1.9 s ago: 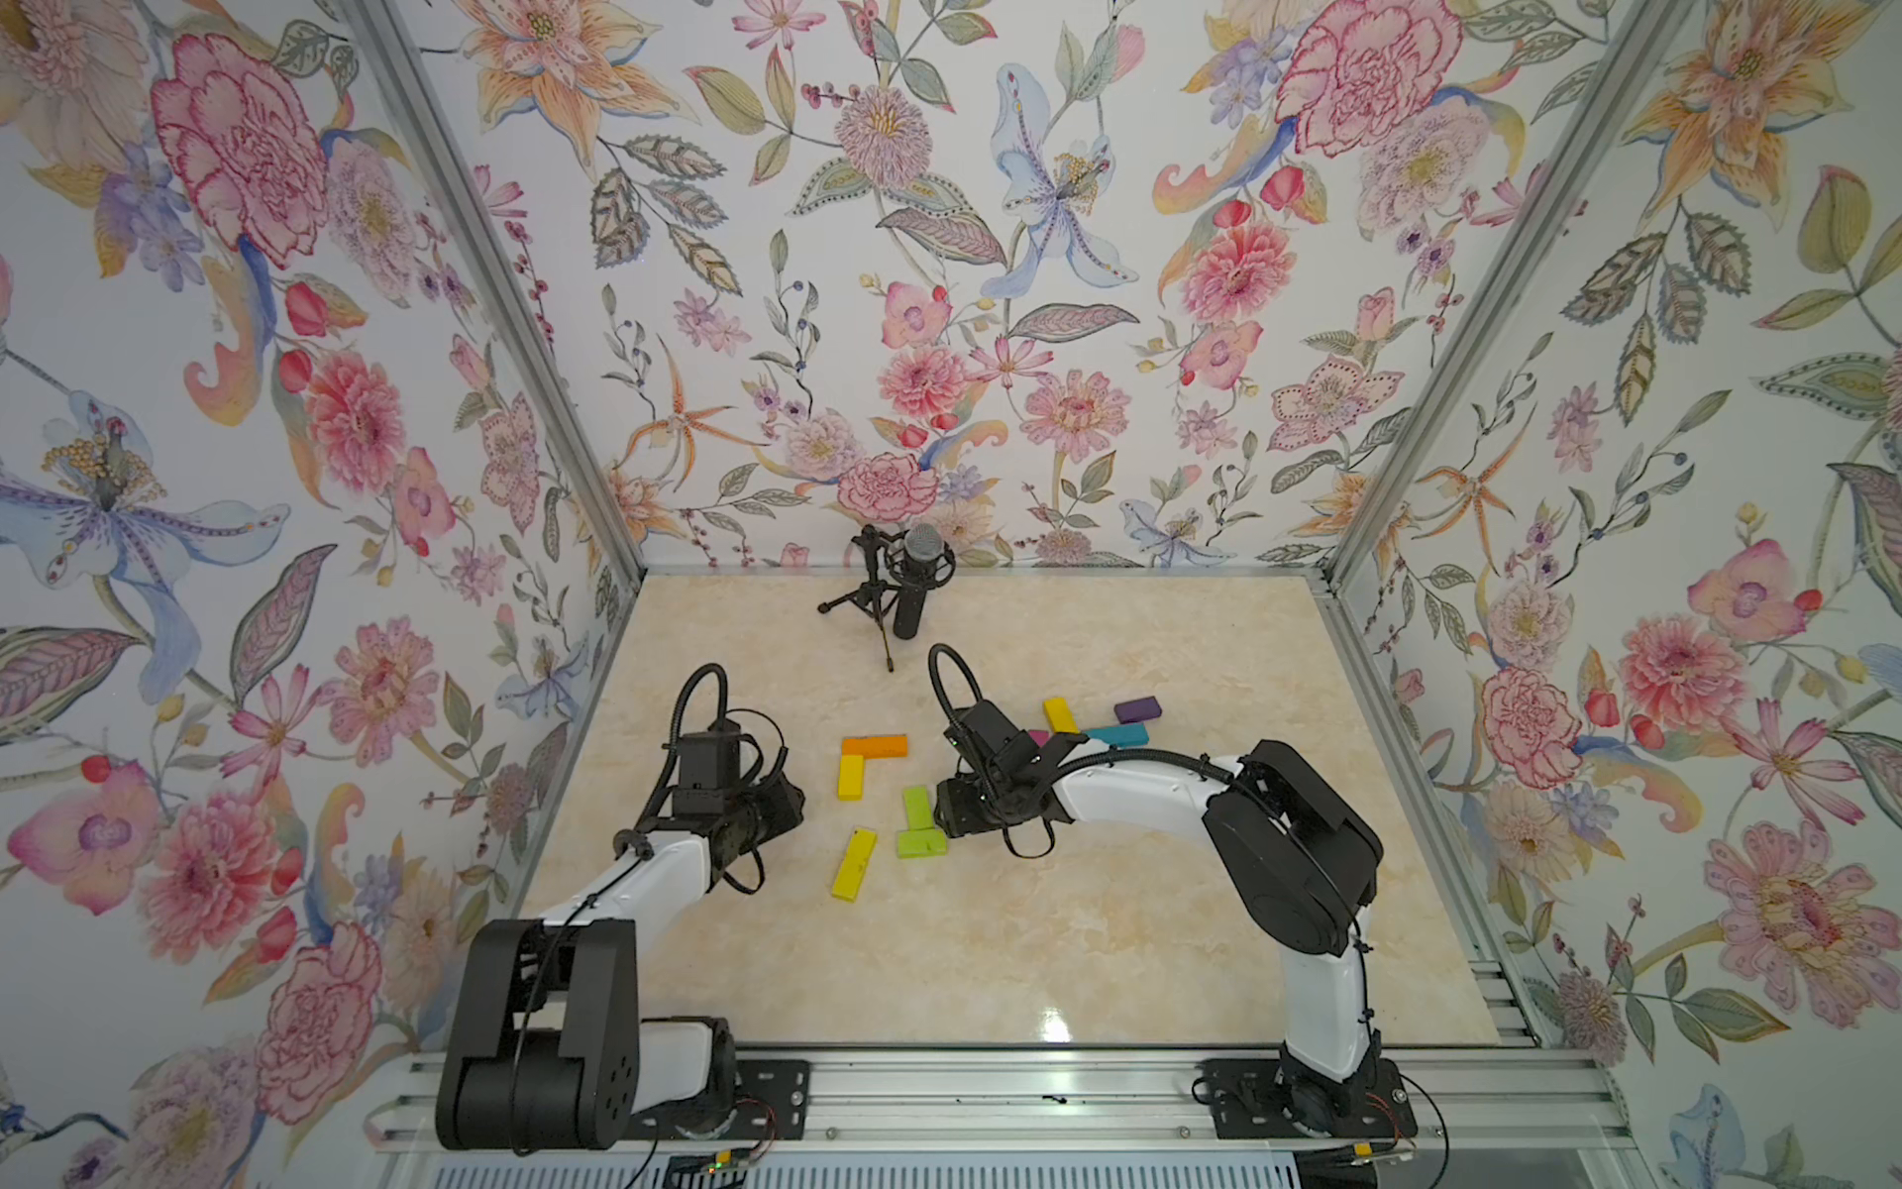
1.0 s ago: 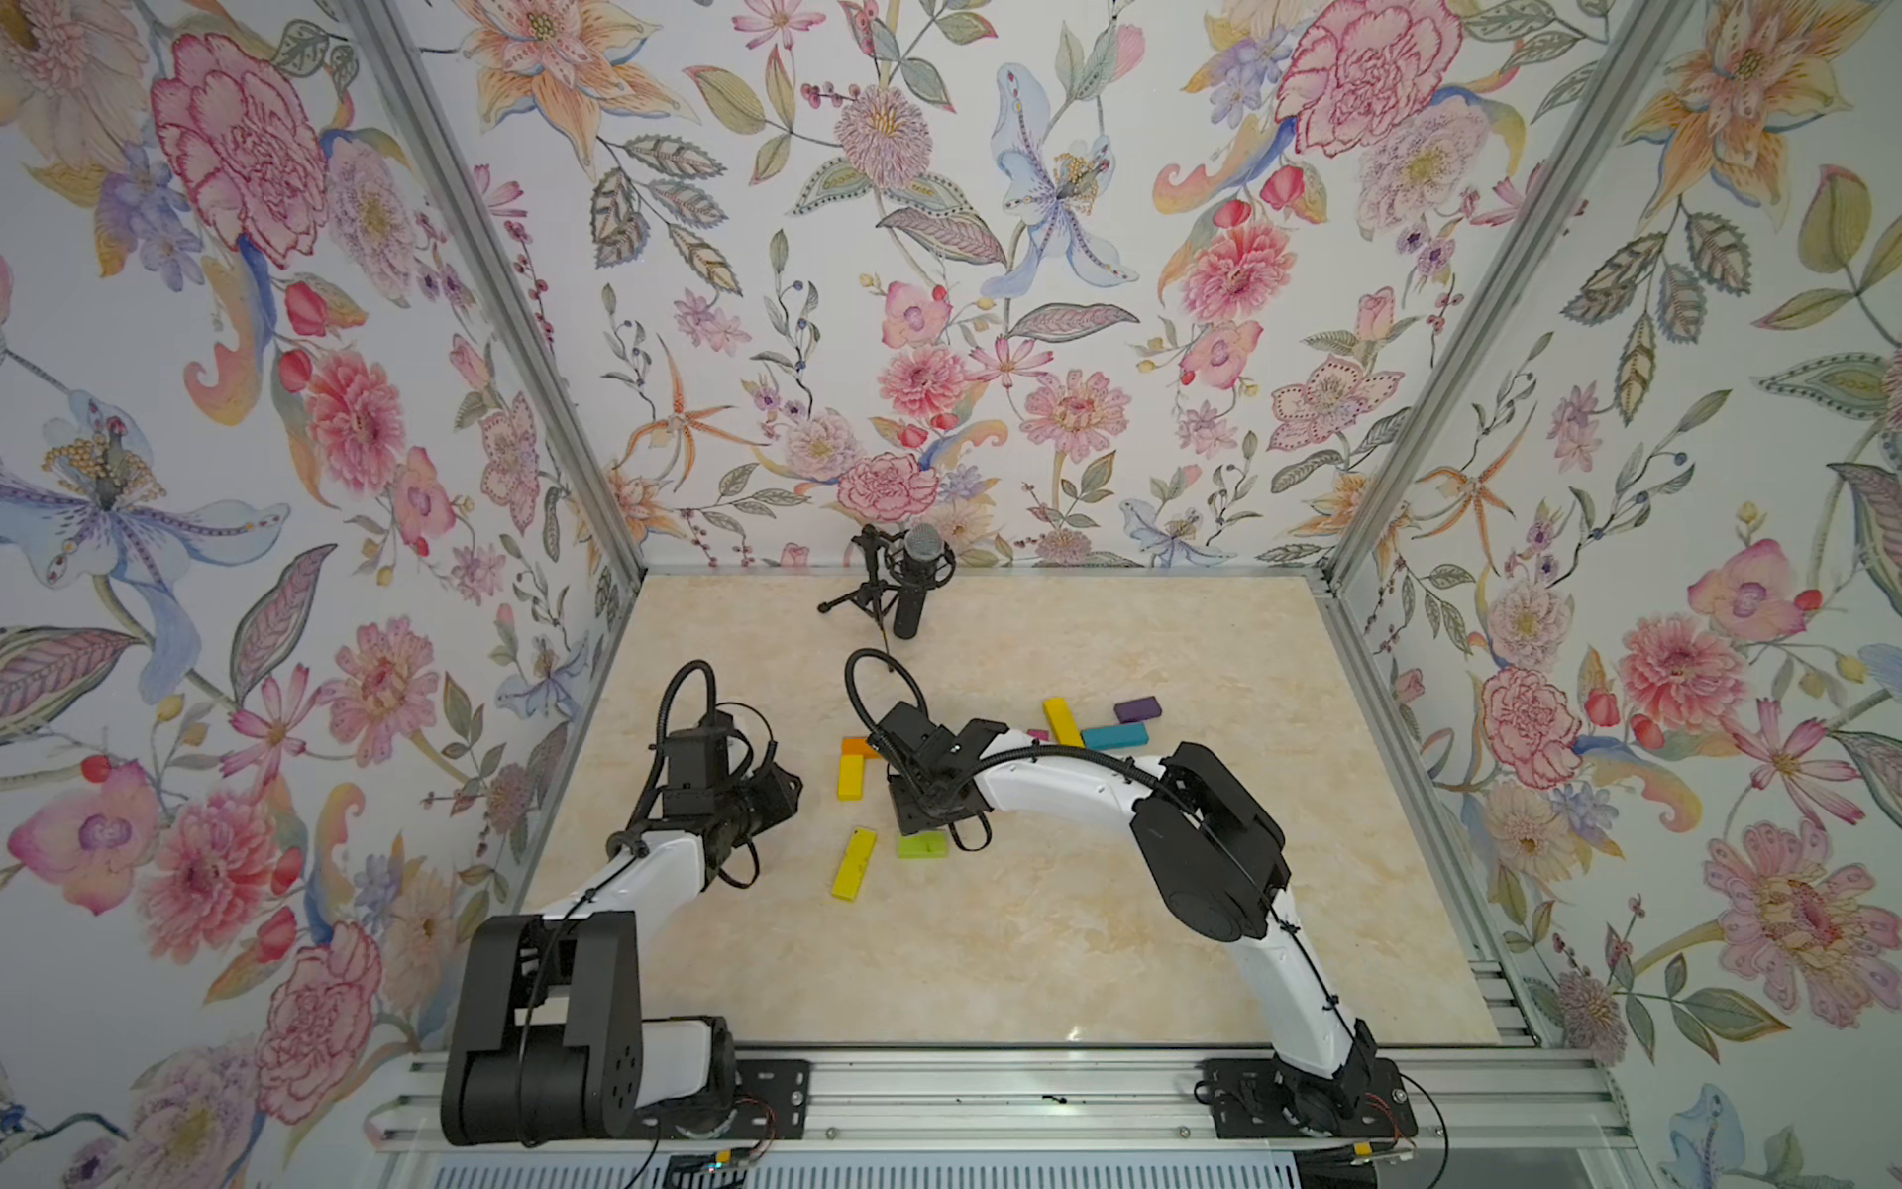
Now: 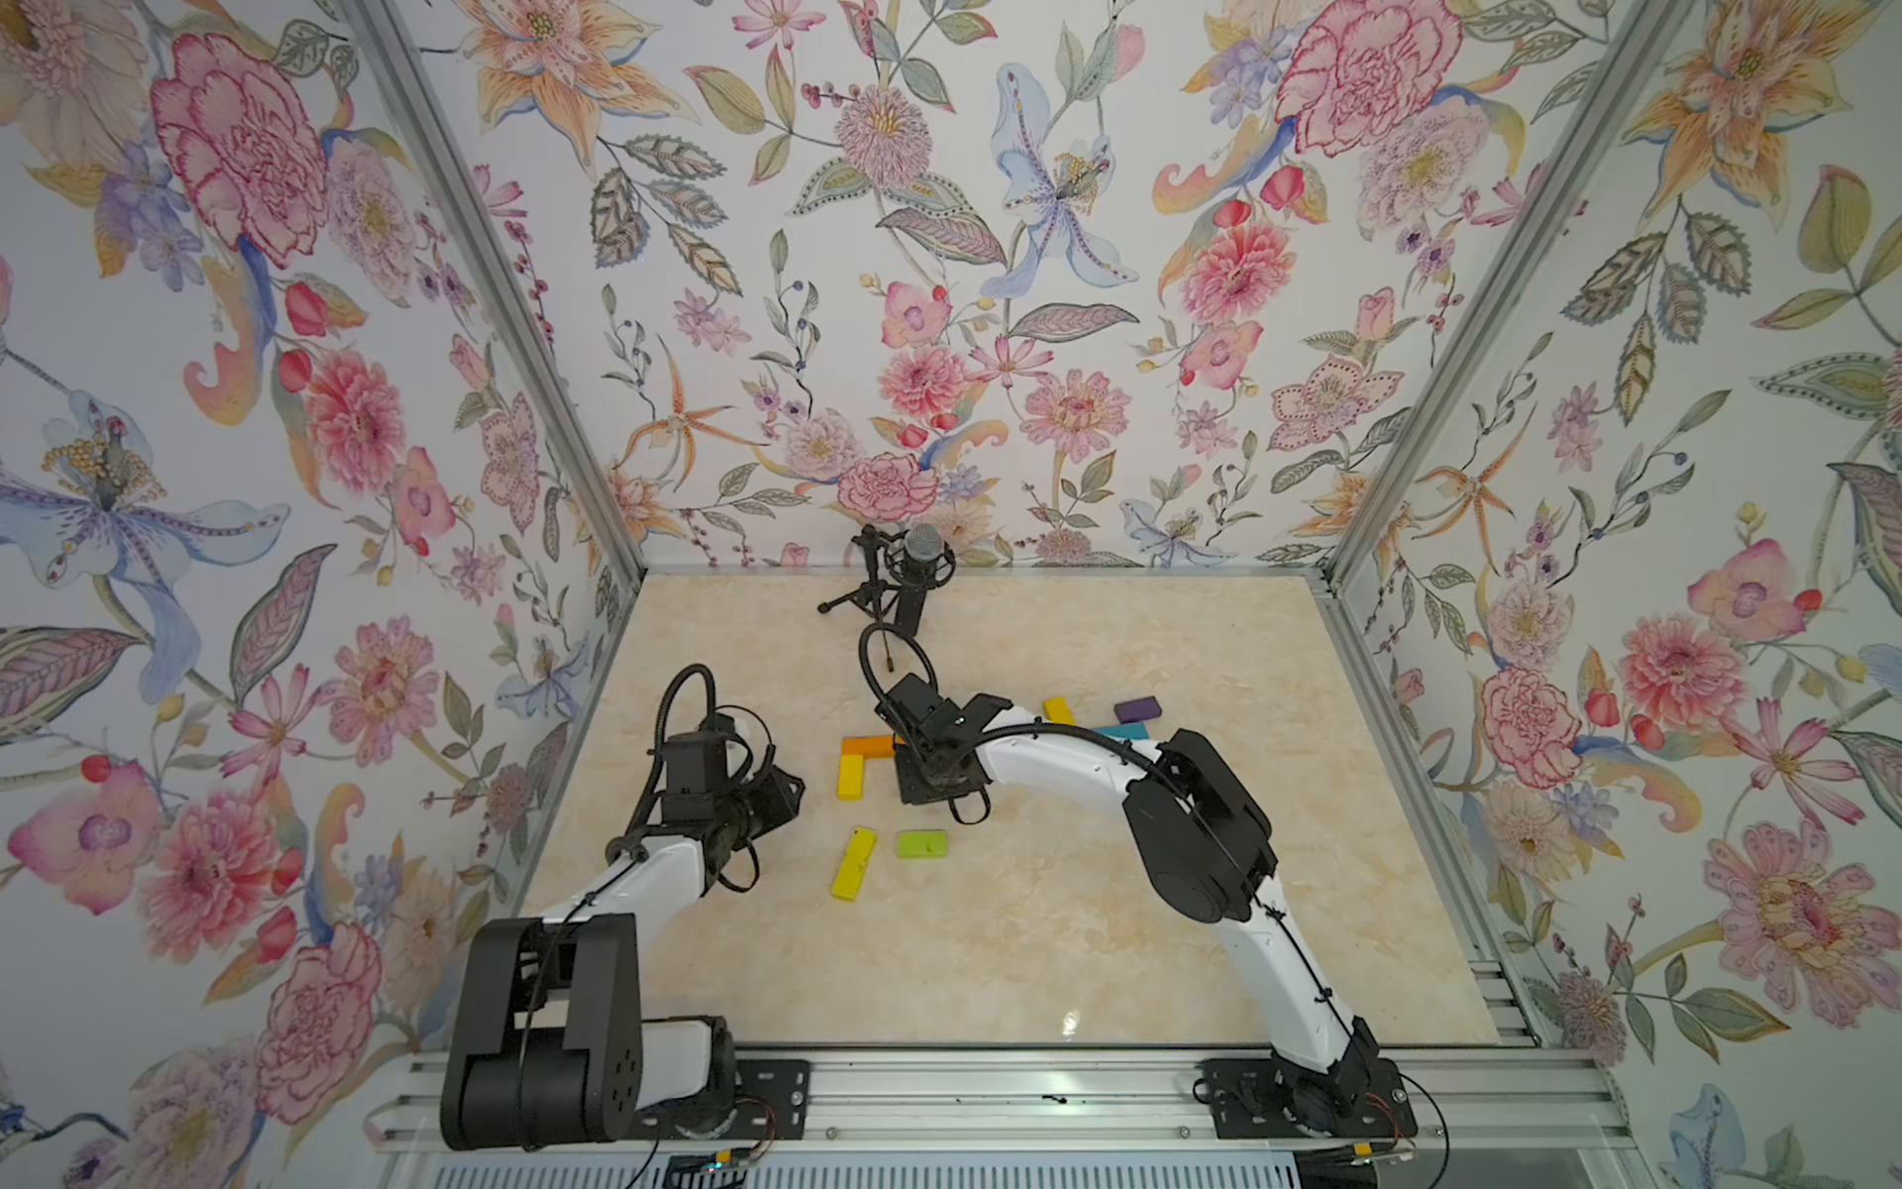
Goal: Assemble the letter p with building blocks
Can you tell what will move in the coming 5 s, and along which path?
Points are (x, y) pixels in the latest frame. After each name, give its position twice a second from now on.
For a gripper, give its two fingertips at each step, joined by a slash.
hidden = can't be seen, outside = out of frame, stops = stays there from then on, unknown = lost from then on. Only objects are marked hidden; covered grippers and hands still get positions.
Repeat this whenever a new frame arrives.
robot's right gripper: (914, 787)/(933, 784) (900, 786)/(932, 781) (932, 771)/(965, 768) (953, 773)/(976, 771) (934, 781)/(955, 779) (924, 783)/(946, 781) (916, 775)/(938, 773) (934, 789)/(954, 786) (917, 810)/(934, 807) stops

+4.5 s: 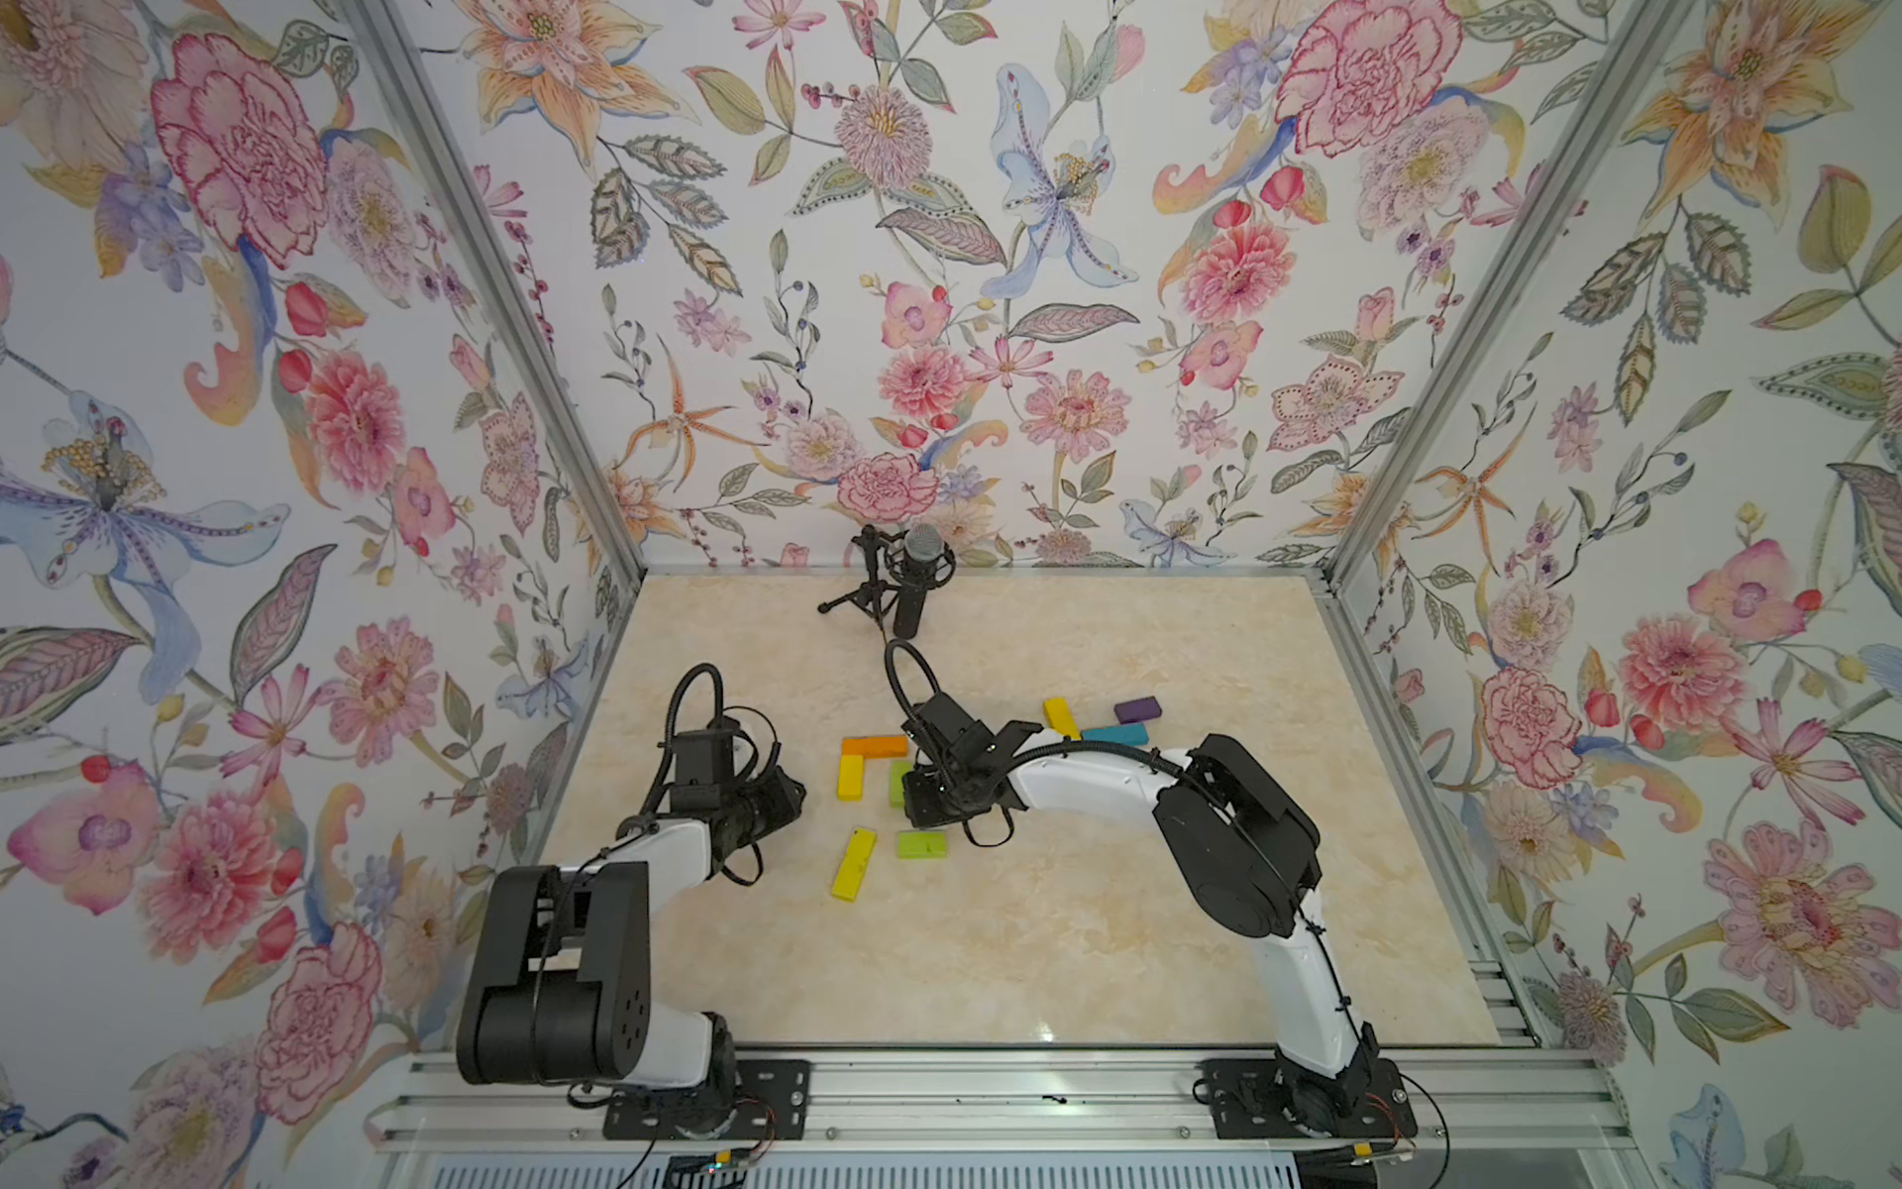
robot's right gripper: (908, 811)/(924, 807) (905, 808)/(922, 805) (901, 800)/(918, 797) (902, 797)/(920, 794) (918, 795)/(934, 791) (936, 755)/(952, 753) (920, 761)/(935, 759) (912, 764)/(928, 761) (919, 758)/(935, 755) (924, 773)/(941, 770) (916, 790)/(932, 787)

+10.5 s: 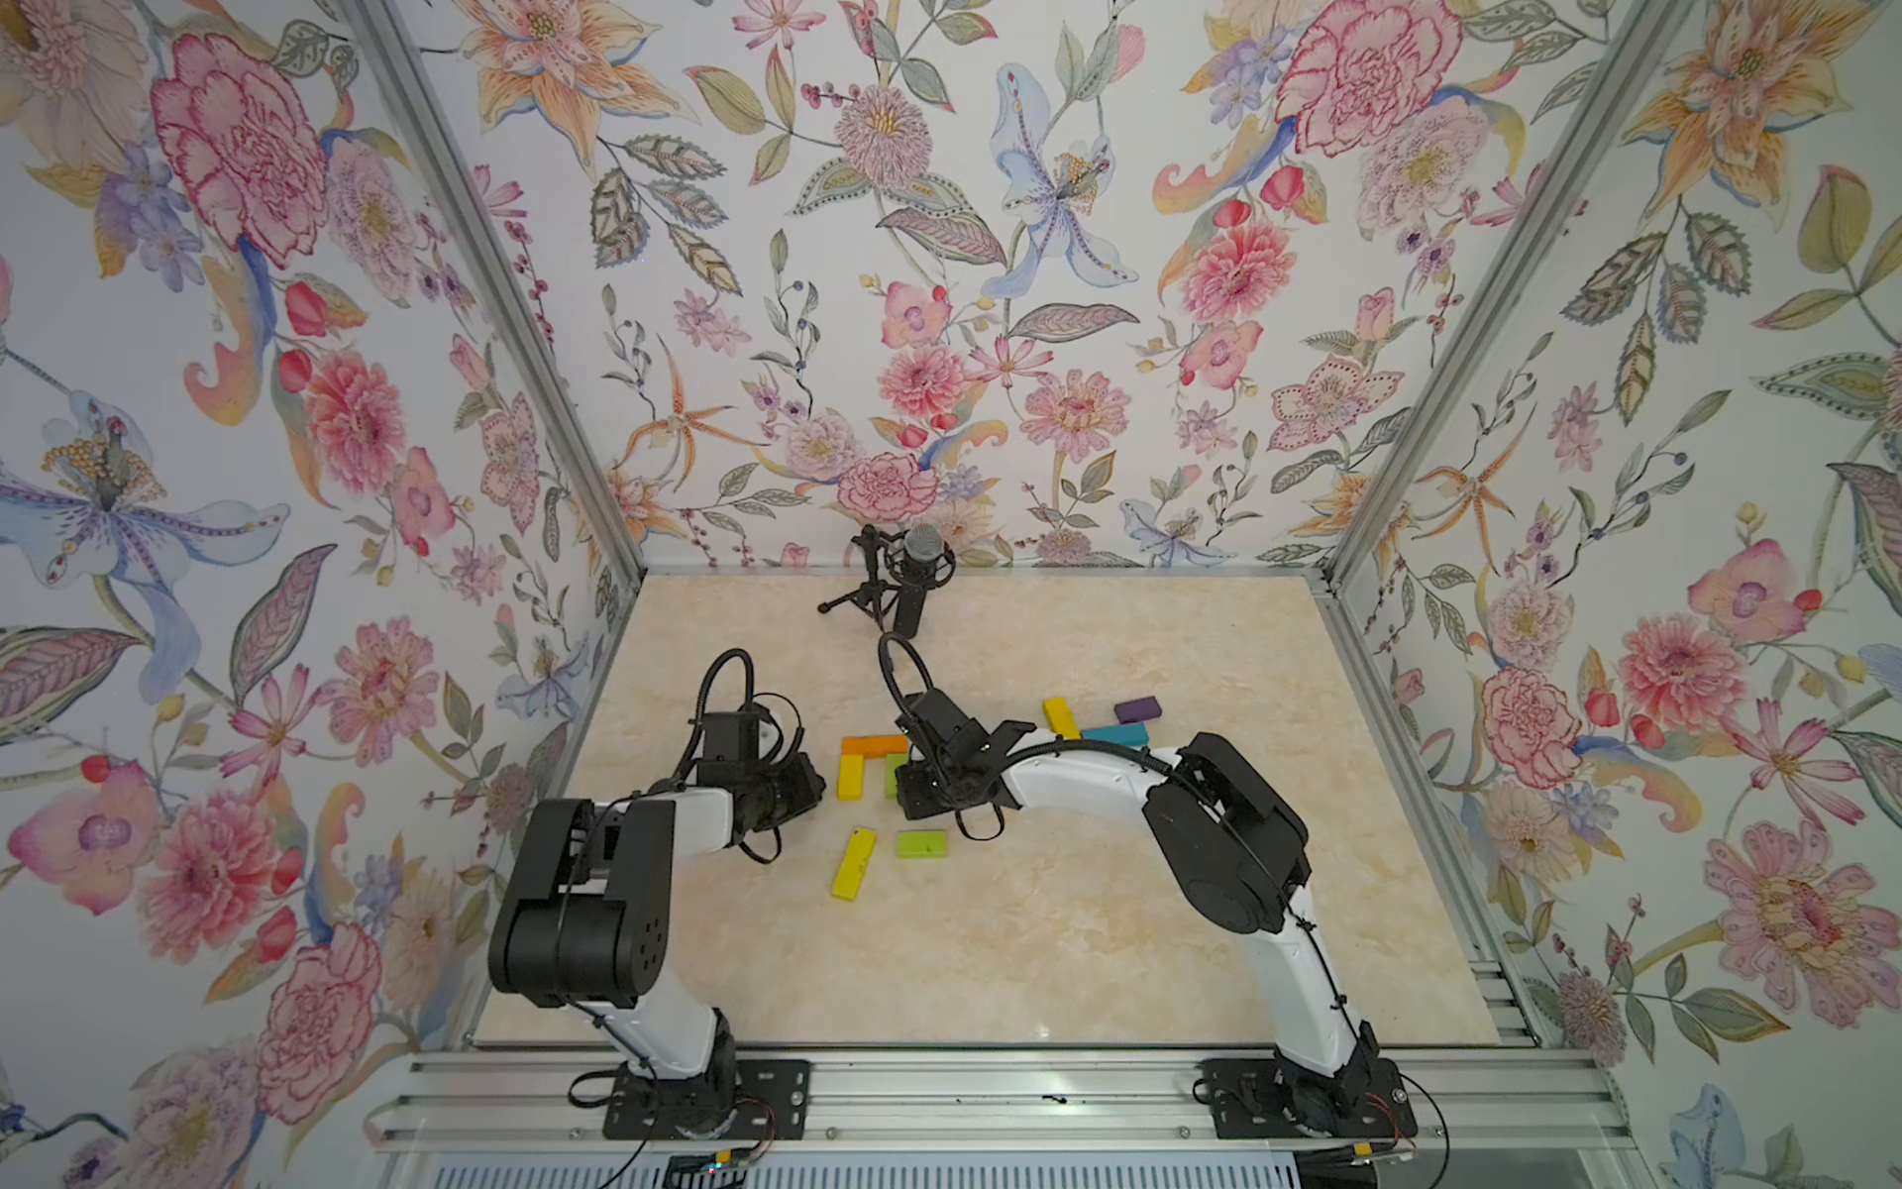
robot's right gripper: (902, 797)/(921, 792) (902, 797)/(921, 792) (905, 800)/(923, 795) (918, 818)/(963, 794) (918, 858)/(955, 817) (918, 861)/(944, 817) (928, 868)/(943, 834) (921, 857)/(931, 831) (905, 845)/(913, 819) (900, 838)/(905, 819) (893, 836)/(897, 817)

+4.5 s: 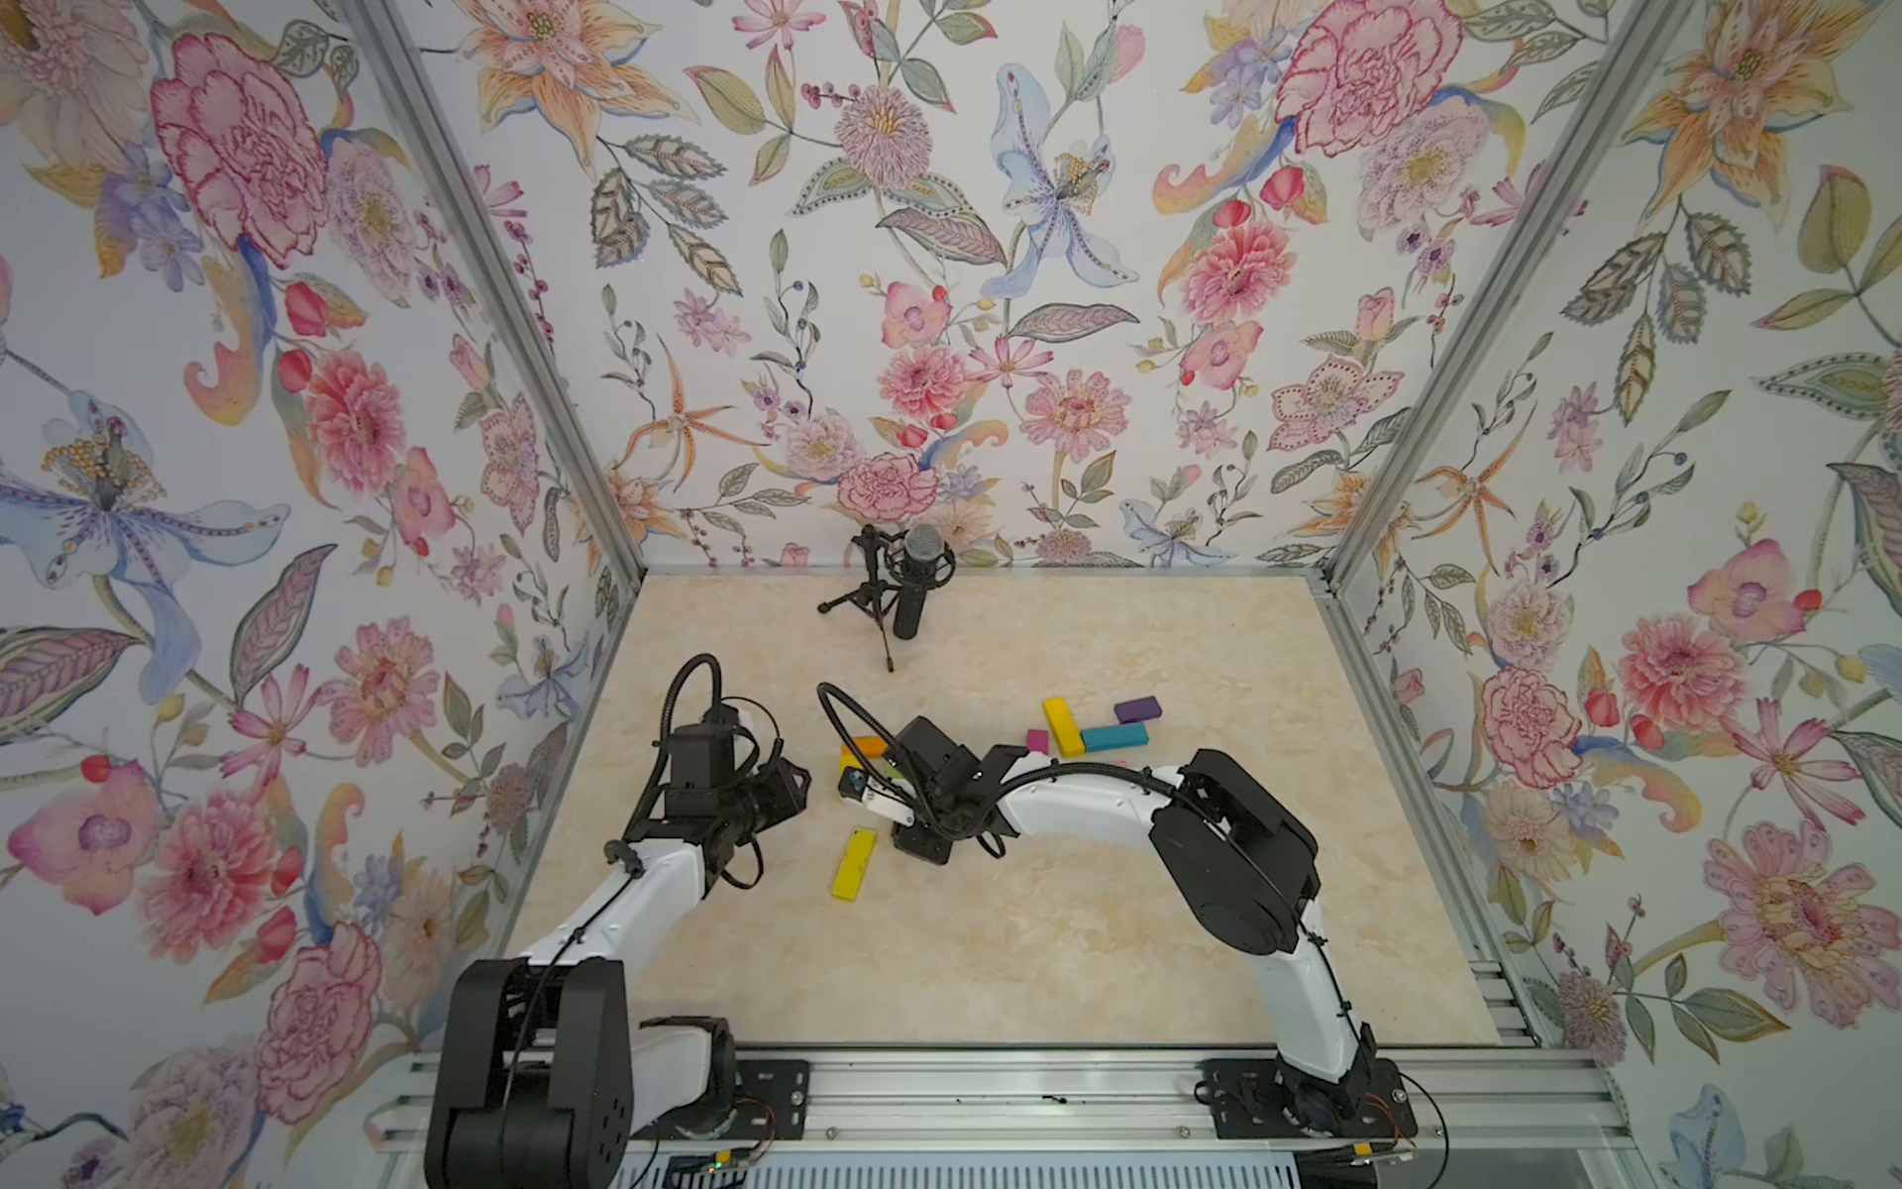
robot's left gripper: (787, 788)/(808, 777) (786, 788)/(808, 777) (785, 790)/(806, 779) (787, 795)/(808, 784) (787, 794)/(808, 783) (784, 794)/(806, 783) (782, 791)/(804, 780) (782, 792)/(803, 781) (782, 792)/(803, 781) (783, 803)/(804, 792) (823, 810)/(823, 810)
robot's right gripper: (900, 838)/(905, 819) (893, 836)/(897, 817) (880, 846)/(890, 806) (928, 797)/(940, 779) (938, 847)/(939, 846) (925, 849)/(926, 848) (916, 841)/(917, 840) (913, 832)/(915, 830) (912, 831)/(914, 829) (909, 825)/(911, 824) (922, 839)/(925, 837)

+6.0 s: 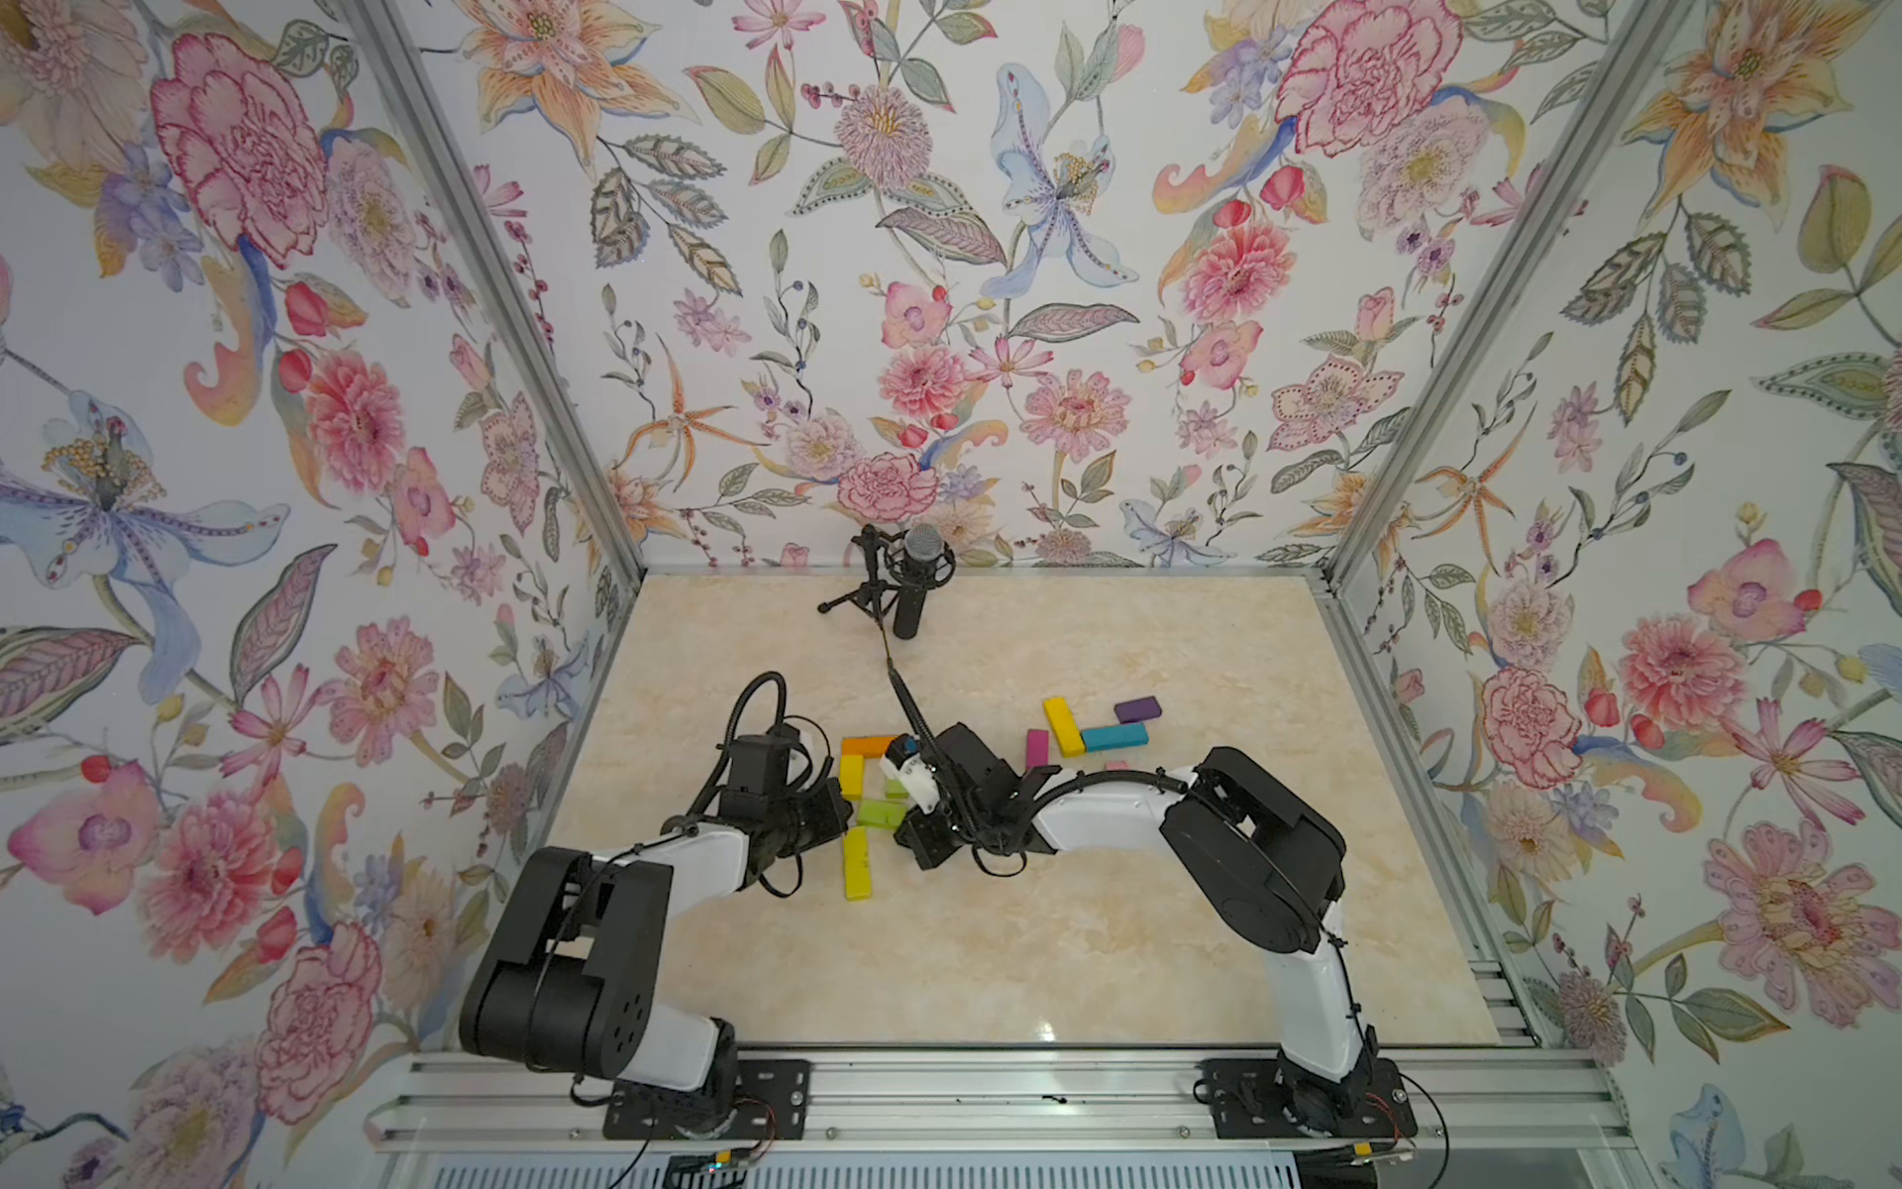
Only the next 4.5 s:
robot's left gripper: (852, 810)/(852, 810) (856, 809)/(857, 808) (856, 810)/(856, 810) (857, 810)/(857, 810) (860, 808)/(860, 808) (861, 807)/(862, 807) (862, 804)/(862, 803) (851, 786)/(851, 786) (881, 830)/(882, 830) (892, 827)/(893, 827)
robot's right gripper: (898, 837)/(900, 835) (899, 833)/(901, 832) (899, 832)/(901, 830) (899, 830)/(902, 828) (898, 829)/(900, 827) (898, 826)/(900, 824) (897, 827)/(899, 825) (914, 842)/(915, 840) (933, 821)/(935, 820) (939, 816)/(941, 815)

